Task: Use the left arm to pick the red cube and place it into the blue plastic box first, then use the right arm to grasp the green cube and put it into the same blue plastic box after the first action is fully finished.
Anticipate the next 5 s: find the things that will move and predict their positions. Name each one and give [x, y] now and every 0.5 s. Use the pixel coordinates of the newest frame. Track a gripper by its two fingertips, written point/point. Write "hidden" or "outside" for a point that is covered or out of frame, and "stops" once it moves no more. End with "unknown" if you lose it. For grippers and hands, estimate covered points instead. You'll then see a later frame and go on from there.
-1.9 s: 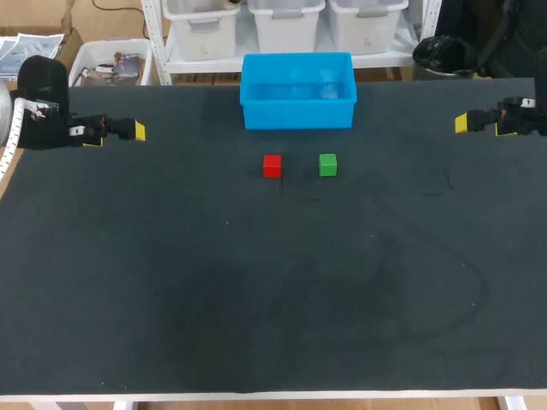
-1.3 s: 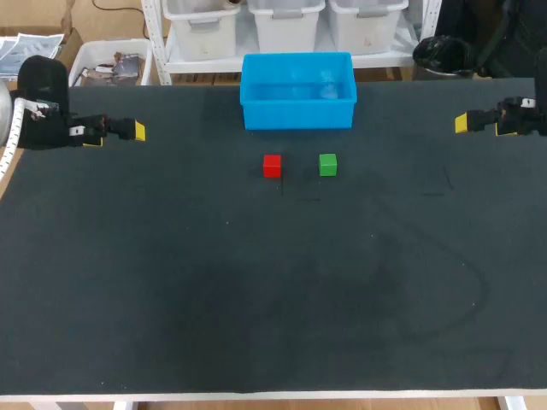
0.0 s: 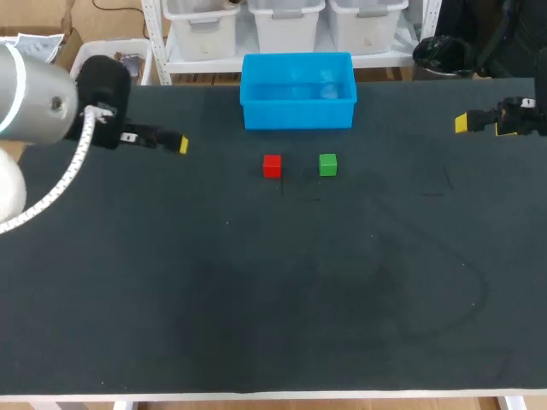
left gripper: [186, 147]/[141, 143] [219, 153]/[171, 147] [244, 164]/[191, 158] [253, 163]/[200, 157] [262, 165]/[209, 162] [277, 166]/[225, 165] [289, 165]/[238, 164] [293, 166]/[244, 167] [297, 167]/[250, 170] [285, 164]/[256, 167] [279, 168]/[261, 170]

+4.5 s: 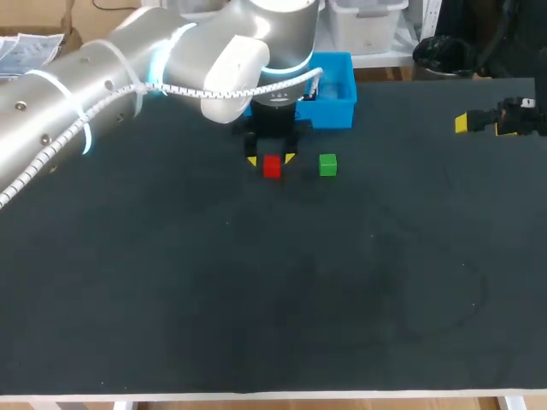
red cube: [272, 166] [270, 168] [270, 135] [271, 102] [273, 90] [281, 74] [279, 71] [289, 100] stops
left gripper: [285, 164]/[256, 167] [279, 168]/[261, 170] [280, 135]/[261, 138] [280, 102]/[261, 106] [283, 88]/[264, 92] [291, 73]/[272, 77] [288, 69]/[269, 73] [290, 66]/[246, 70] [282, 68]/[235, 72] [264, 85]/[215, 88] [257, 111]/[209, 109]

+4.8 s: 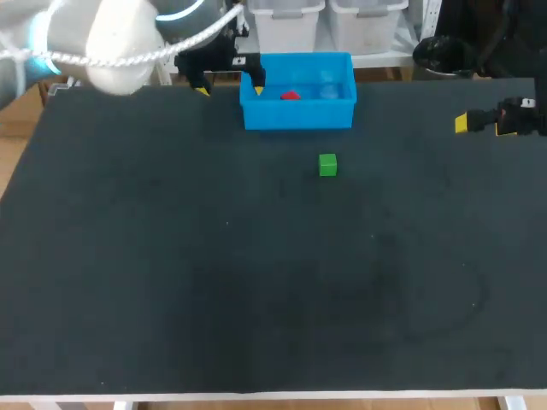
left gripper: [259, 95]/[209, 96] [255, 134]/[209, 128] [249, 153]/[208, 143] [247, 160]/[209, 150] stops
right gripper: [456, 126]/[497, 131] [456, 126]/[497, 131] [456, 126]/[497, 131] [456, 126]/[497, 131] [456, 126]/[497, 131] [411, 117]/[452, 124] [381, 121]/[426, 127] [354, 137]/[399, 137] [330, 151]/[374, 146] [320, 157]/[362, 151] [311, 164]/[350, 156]

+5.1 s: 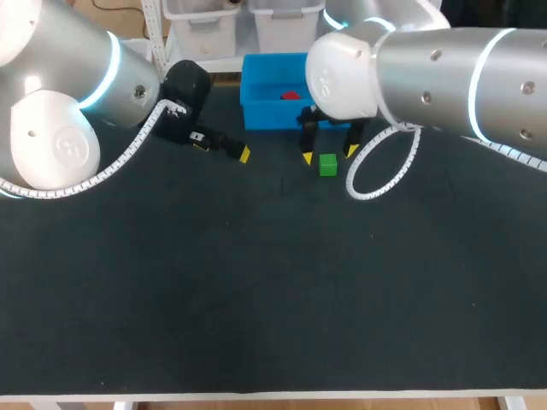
green cube: [328, 165] [328, 165] [328, 165] [328, 165] [326, 162] [323, 130] [327, 106] [327, 85] [326, 70] [326, 68] hidden
right gripper: [309, 165]/[347, 157] [315, 169]/[345, 164] [319, 170]/[342, 167] [320, 172]/[341, 168] [319, 171]/[337, 168] [315, 139]/[333, 137] [319, 117]/[337, 113] [317, 92]/[337, 93] [318, 77]/[337, 76] [315, 75]/[339, 74] [305, 71]/[351, 73]

